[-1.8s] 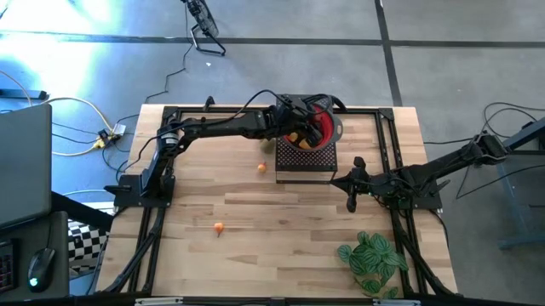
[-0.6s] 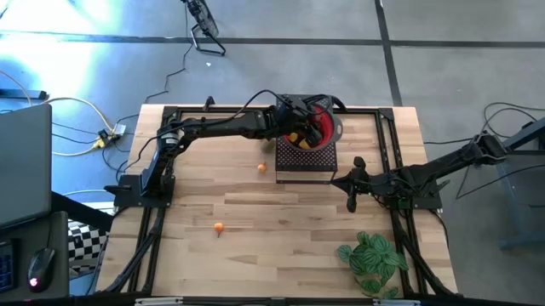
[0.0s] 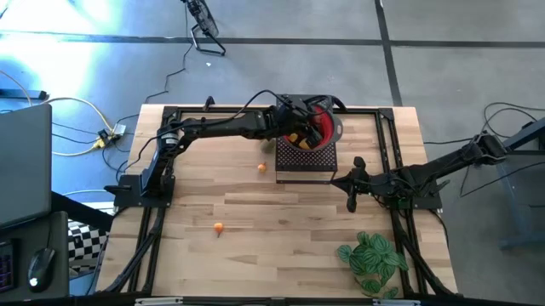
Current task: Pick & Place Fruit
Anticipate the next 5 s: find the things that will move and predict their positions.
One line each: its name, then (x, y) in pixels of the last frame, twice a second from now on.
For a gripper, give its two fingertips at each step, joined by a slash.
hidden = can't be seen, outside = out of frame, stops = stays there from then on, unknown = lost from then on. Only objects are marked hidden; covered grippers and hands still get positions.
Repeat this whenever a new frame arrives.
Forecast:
robot's left gripper: (313, 113)/(321, 123) (316, 108)/(326, 122) (310, 108)/(321, 123) (308, 102)/(318, 118) (305, 105)/(316, 120) (305, 120)/(311, 137) (288, 136)/(291, 155) (289, 146)/(291, 165) (279, 152)/(283, 172) (264, 164)/(270, 184) (250, 166)/(258, 183)

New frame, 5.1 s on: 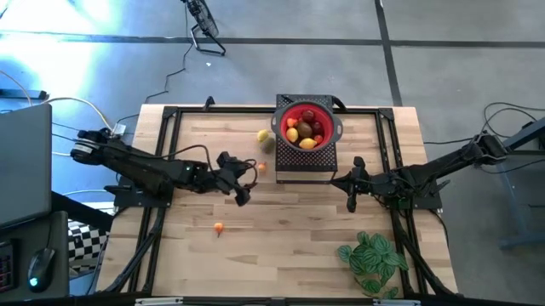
robot's left gripper: (249, 166)/(257, 182) (245, 156)/(254, 169) (246, 144)/(254, 158) (247, 145)/(255, 158) (246, 145)/(255, 157) (247, 148)/(255, 160) (253, 160)/(258, 175) (257, 159)/(263, 173) (258, 155)/(265, 170) stops

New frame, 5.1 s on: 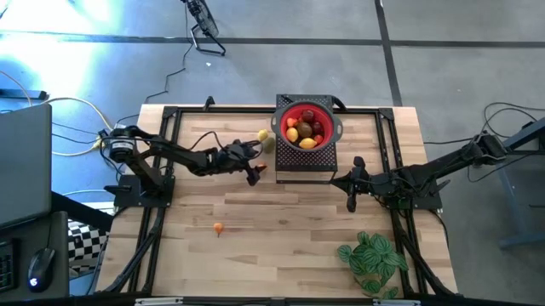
orange-pink strawberry: (262, 167) (262, 167) (262, 167) (262, 167) (261, 166) (261, 164) (261, 164) (261, 164) (261, 164) (259, 160) (258, 157)

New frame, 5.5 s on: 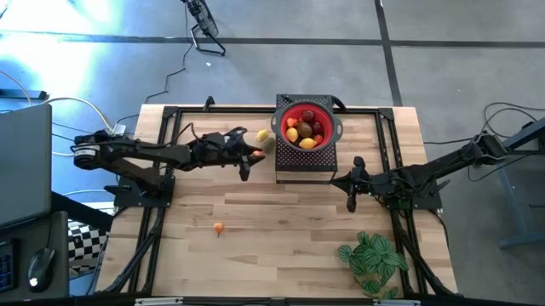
orange-pink strawberry: (257, 153) (259, 150) (270, 145) (286, 139) (300, 130) (309, 118) (313, 117) (316, 122) (316, 122) (321, 130) (323, 132)
robot's left gripper: (263, 151)/(265, 157) (265, 147)/(266, 153) (269, 142)/(270, 148) (286, 137)/(288, 144) (305, 123)/(309, 130) (314, 111)/(318, 117) (315, 113)/(319, 119) (319, 118)/(323, 125) (319, 117)/(323, 123) stops

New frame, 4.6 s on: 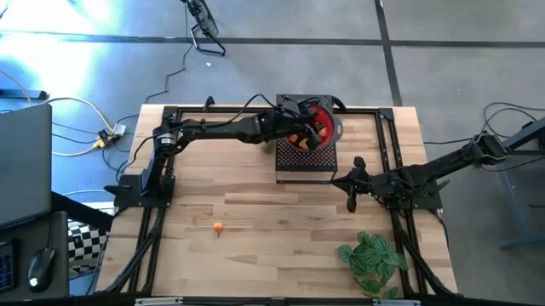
robot's left gripper: (318, 113)/(325, 124) (317, 115)/(323, 126) (313, 115)/(317, 128) (292, 127)/(296, 142) (257, 137)/(263, 149) (241, 151)/(249, 161) (242, 154)/(251, 162) (245, 157)/(254, 164) (252, 150)/(263, 160) (258, 151)/(268, 164) (264, 147)/(274, 159)

